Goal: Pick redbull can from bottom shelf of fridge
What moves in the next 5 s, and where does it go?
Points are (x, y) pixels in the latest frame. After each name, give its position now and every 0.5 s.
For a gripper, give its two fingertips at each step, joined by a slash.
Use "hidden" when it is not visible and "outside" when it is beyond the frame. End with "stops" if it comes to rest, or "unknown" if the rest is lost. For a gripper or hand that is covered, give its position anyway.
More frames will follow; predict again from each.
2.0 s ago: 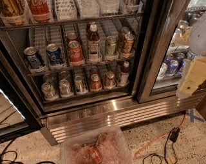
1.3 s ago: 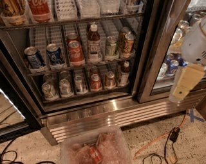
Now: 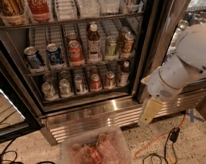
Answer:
robot gripper with yellow fingers: (141, 126)/(141, 81) (120, 125)/(123, 86) (102, 126)/(109, 90) (99, 127)/(107, 91) (91, 128)/(101, 96) (84, 130)/(99, 99) (79, 127)/(97, 98) (78, 127)/(98, 98) (78, 121)/(101, 96) (77, 116)/(102, 94) (74, 113)/(99, 92)

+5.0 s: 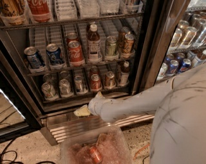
robot gripper with yellow fingers: (74, 113)/(99, 92) (72, 111)/(99, 91) (70, 109)/(98, 91) (68, 103)/(97, 86) (67, 101)/(97, 84) (66, 100)/(94, 83) (65, 99)/(92, 82) (65, 101)/(90, 82) (65, 103)/(89, 82) (63, 101)/(86, 80) (64, 100)/(86, 80)

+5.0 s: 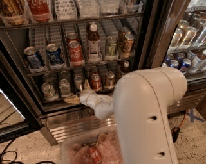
silver Red Bull can: (80, 85) (80, 85) (80, 85) (80, 85) (80, 85) (80, 85) (79, 85) (78, 84) (76, 85) (75, 86) (76, 88)
robot gripper with yellow fingers: (64, 100)/(86, 80) (67, 98)/(87, 80) (68, 95)/(86, 79) (68, 93)/(86, 78) (69, 90)/(85, 77) (71, 86)/(83, 78) (71, 86)/(83, 79) (70, 85)/(81, 77) (69, 87)/(79, 77) (68, 89)/(78, 79) (69, 92)/(79, 81)

